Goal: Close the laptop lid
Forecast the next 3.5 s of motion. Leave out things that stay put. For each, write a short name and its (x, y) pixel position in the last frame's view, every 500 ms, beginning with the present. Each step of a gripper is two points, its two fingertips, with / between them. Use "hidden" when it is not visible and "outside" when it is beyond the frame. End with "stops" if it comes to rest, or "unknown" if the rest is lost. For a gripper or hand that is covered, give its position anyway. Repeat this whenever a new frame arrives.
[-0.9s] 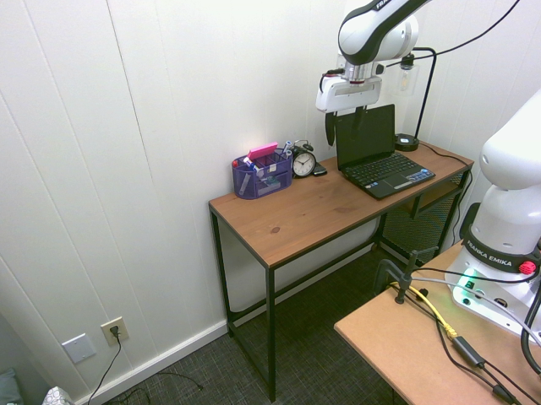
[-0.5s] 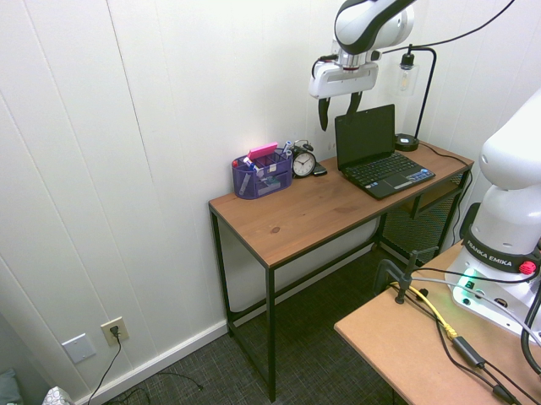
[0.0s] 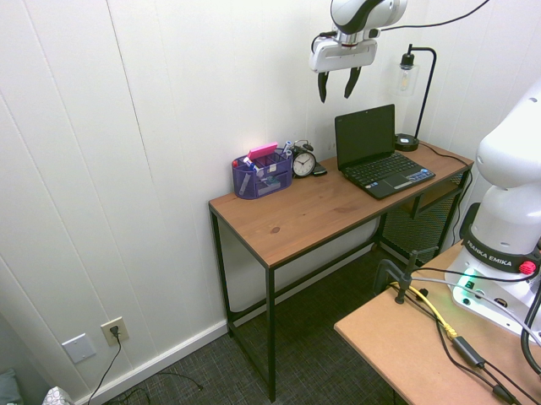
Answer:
black laptop: (379, 154) (379, 154) (379, 154) (379, 154) (379, 154) (380, 154) (382, 157) (386, 166)
robot gripper: (323, 102)/(346, 98) (337, 95)/(360, 92) (342, 102)/(364, 98) (347, 109)/(368, 106) (354, 116)/(368, 113) (360, 123)/(369, 121) (368, 132)/(372, 131) (380, 147)/(383, 147)

